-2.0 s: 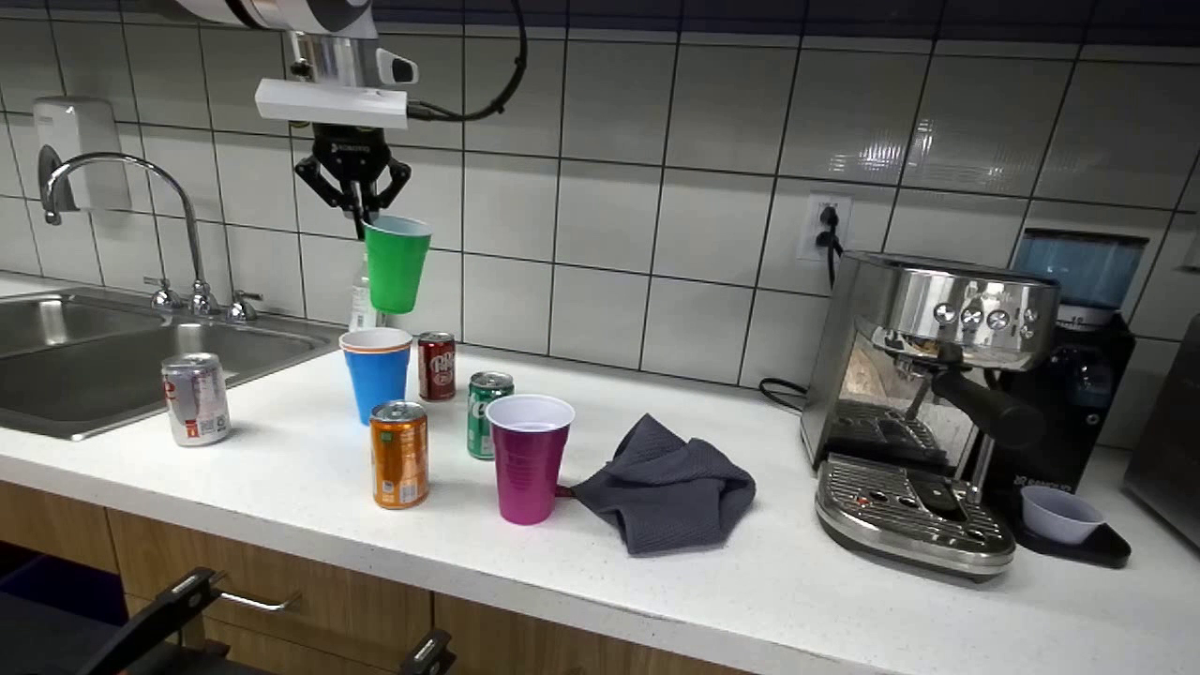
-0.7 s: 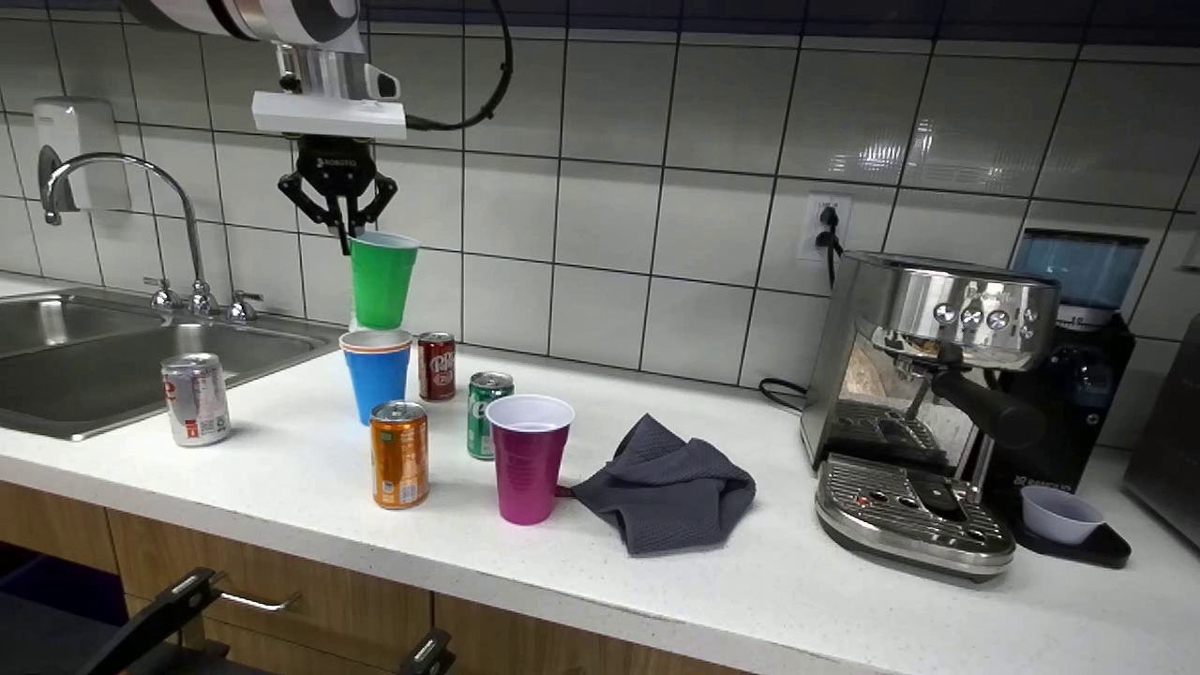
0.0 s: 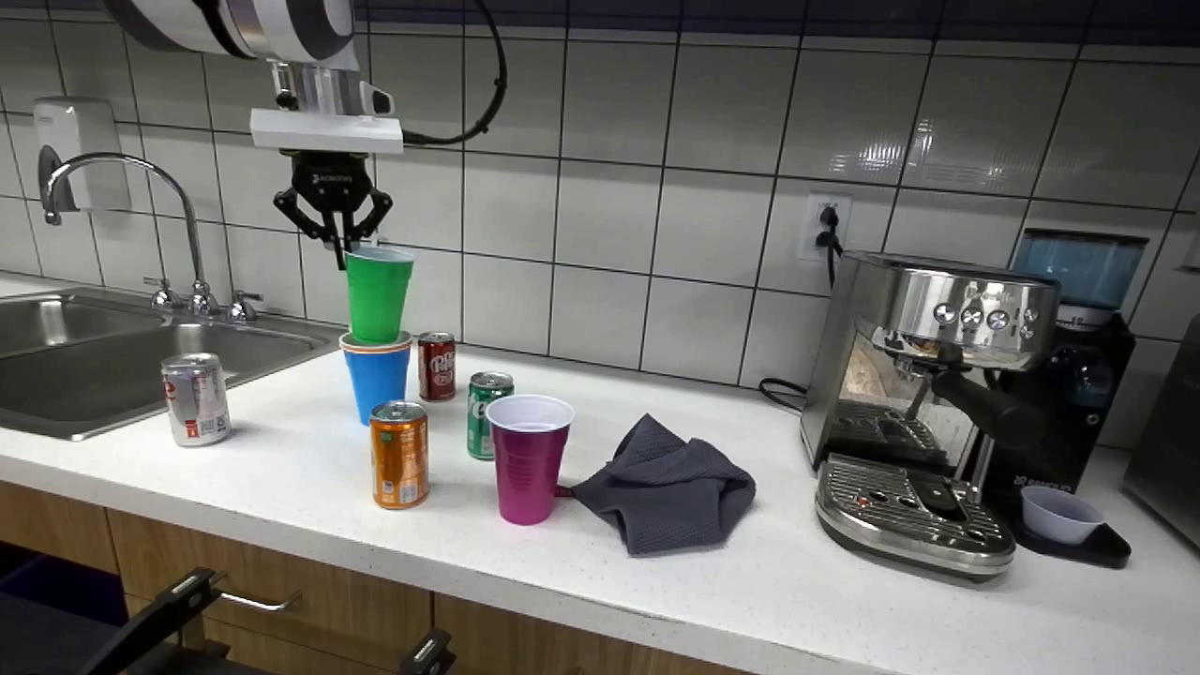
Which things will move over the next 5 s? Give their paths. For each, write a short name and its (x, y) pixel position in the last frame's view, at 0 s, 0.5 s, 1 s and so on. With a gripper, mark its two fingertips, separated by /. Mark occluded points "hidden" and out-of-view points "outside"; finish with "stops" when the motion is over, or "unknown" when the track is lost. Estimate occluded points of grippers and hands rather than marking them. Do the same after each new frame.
green plastic cup: (379, 294) (379, 303) (378, 313) (377, 324) (377, 337) (377, 350) (377, 364) stops
gripper: (349, 268)/(345, 269) (350, 280)/(346, 280) (348, 289)/(344, 289) (346, 301)/(342, 302) (346, 316)/(342, 317) (348, 324)/(336, 326) (367, 315)/(314, 325) (379, 297)/(308, 301) (393, 281)/(323, 279) (419, 274)/(350, 269) (453, 278)/(384, 274)

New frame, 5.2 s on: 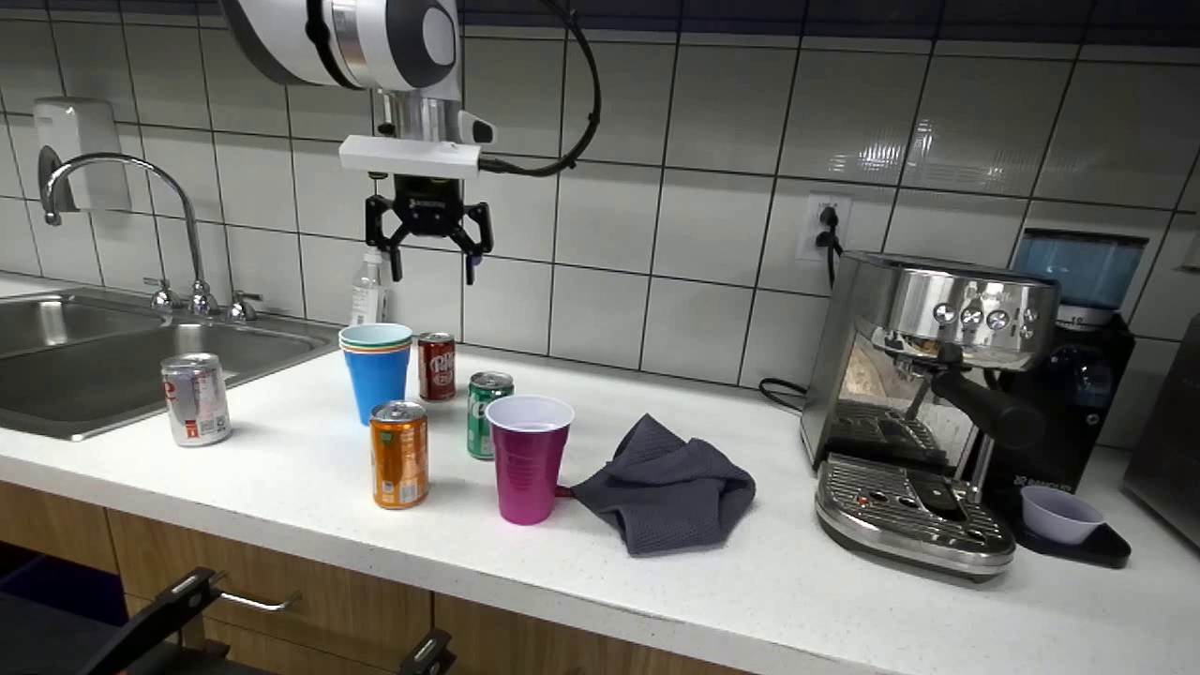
gripper: (468, 283)/(401, 281) (496, 295)/(430, 294) (514, 299)/(448, 297) (521, 306)/(453, 303) (517, 316)/(447, 313) (515, 333)/(443, 328) (522, 341)/(452, 335) (530, 356)/(459, 350) (527, 370)/(457, 363) (529, 385)/(459, 376) (532, 403)/(465, 393)

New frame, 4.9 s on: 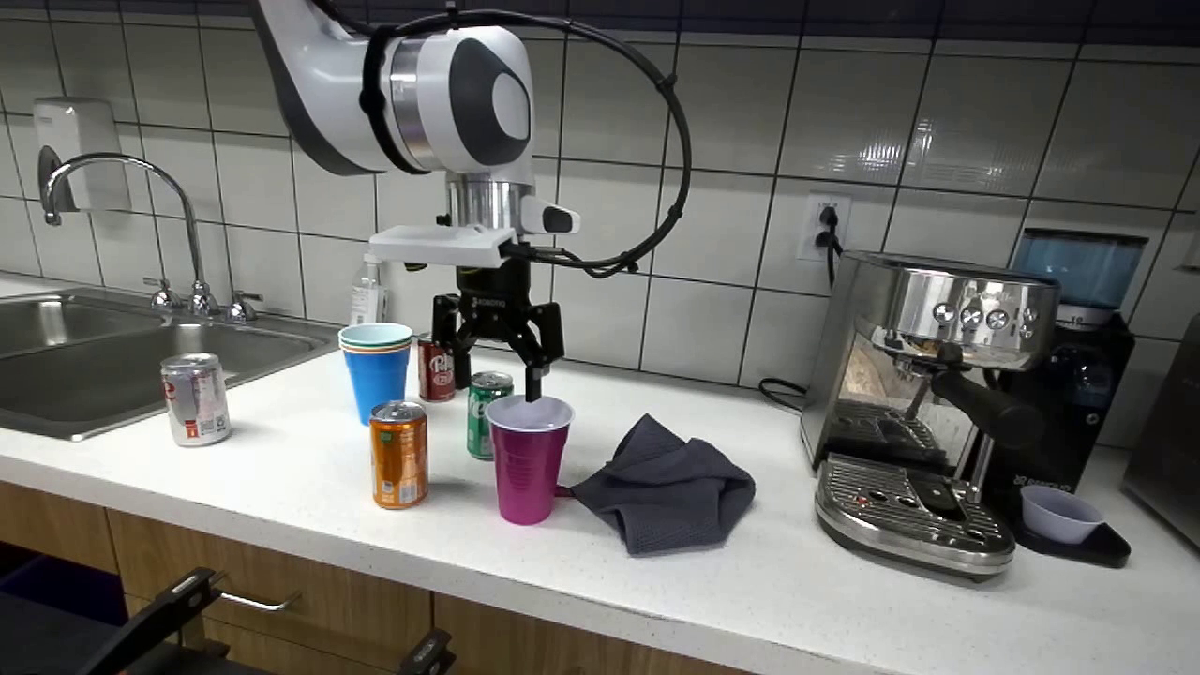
purple plastic cup: (529, 458) (529, 458) (529, 458) (529, 457) (532, 455) (536, 442) (540, 417) (538, 387) (528, 352) (515, 324) (497, 304)
gripper: (531, 400)/(464, 390) (536, 420)/(469, 408) (536, 431)/(472, 419) (519, 438)/(491, 433) (508, 437)/(506, 436) (510, 435)/(508, 434) (514, 410)/(512, 409) (515, 369)/(514, 369) (506, 336)/(504, 336) (490, 311)/(488, 311) (474, 292)/(472, 292)

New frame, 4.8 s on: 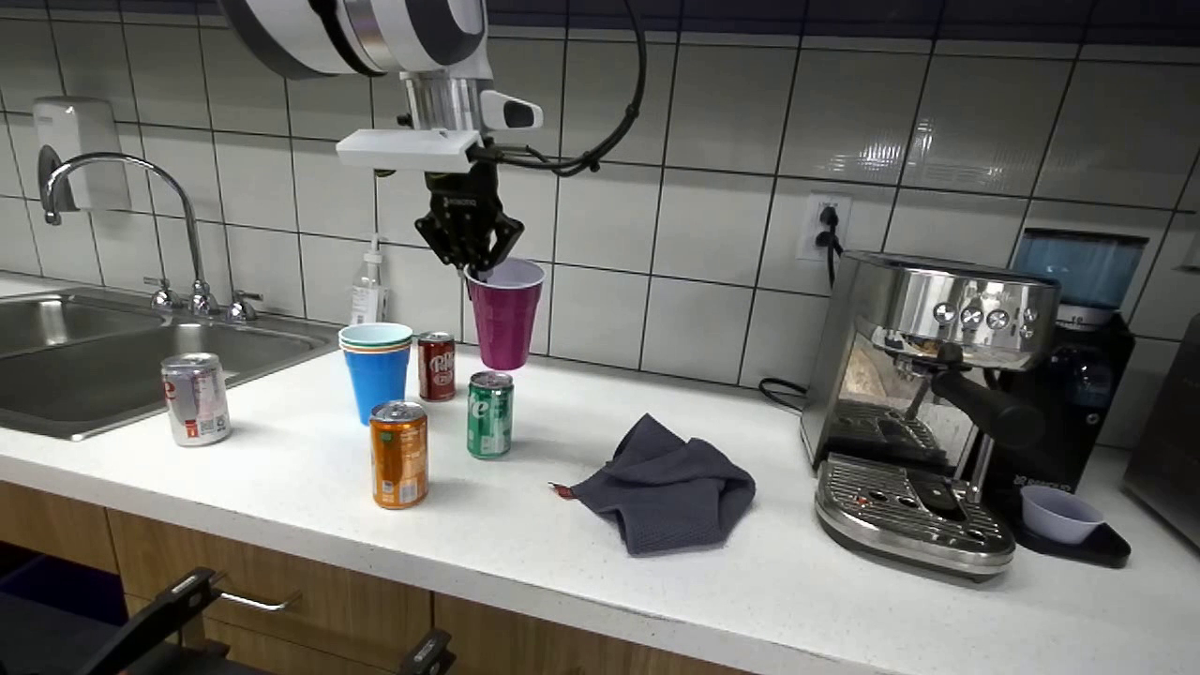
purple plastic cup: (504, 311) (487, 294) (460, 278) (433, 262) (412, 260) (394, 261) (386, 263) (380, 274) (379, 278) (379, 284) (379, 295)
gripper: (480, 299)/(478, 299) (463, 281)/(461, 281) (430, 261)/(428, 261) (405, 248)/(403, 248) (389, 244)/(387, 244) (366, 248)/(364, 248) (359, 251)/(357, 251) (355, 261)/(353, 260) (353, 264)/(351, 264) (354, 274)/(352, 274) (353, 287)/(352, 287)

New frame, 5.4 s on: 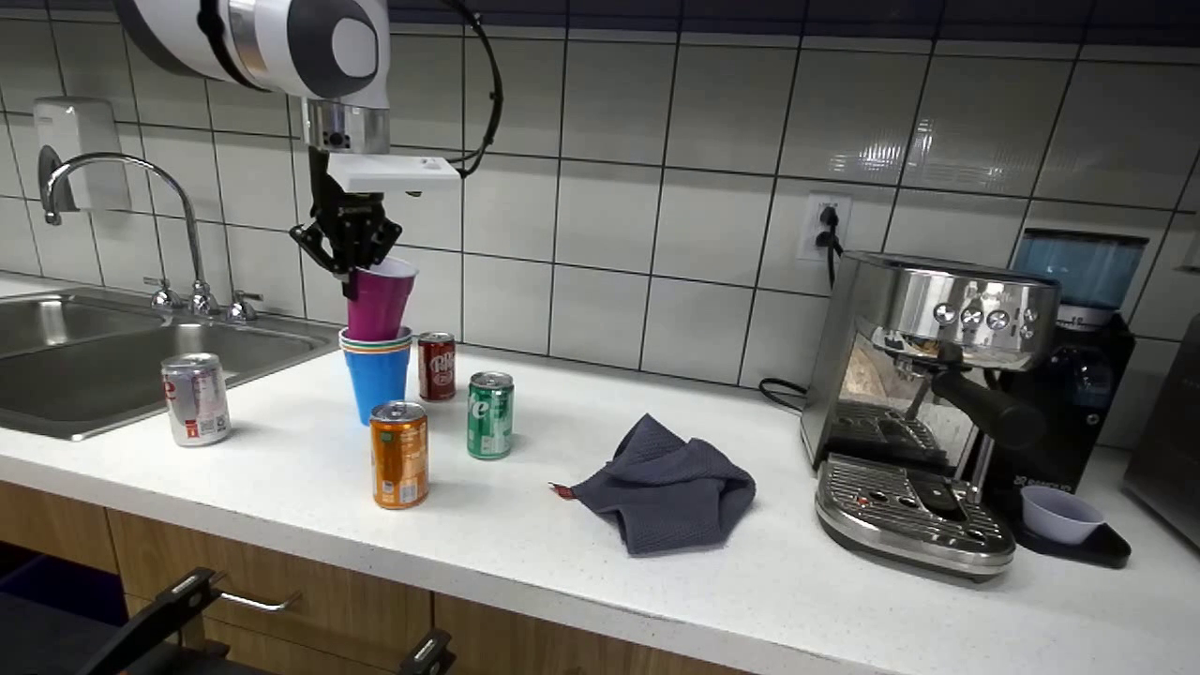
purple plastic cup: (379, 304) (378, 312) (373, 317) (375, 322) (377, 328) (379, 332) (380, 334) (381, 336) (382, 354) (380, 363) (380, 364)
gripper: (354, 297)/(352, 298) (354, 309)/(353, 310) (349, 316)/(347, 317) (351, 322)/(350, 322) (354, 330)/(352, 331) (355, 334)/(354, 335) (358, 335)/(356, 336) (358, 340)/(357, 341) (367, 333)/(351, 343) (381, 315)/(337, 340) (389, 302)/(334, 324)

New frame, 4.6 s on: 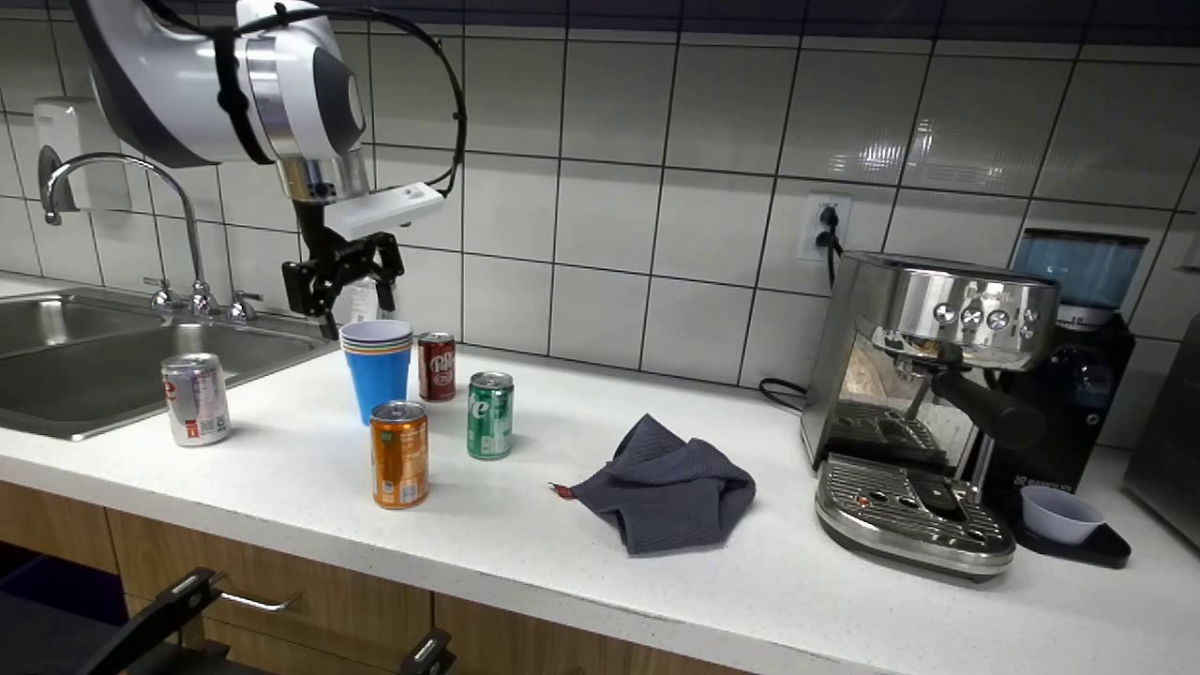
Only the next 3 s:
gripper: (383, 311)/(334, 338) (392, 298)/(335, 319) (412, 283)/(348, 294) (427, 279)/(359, 284) (432, 285)/(358, 286) stops

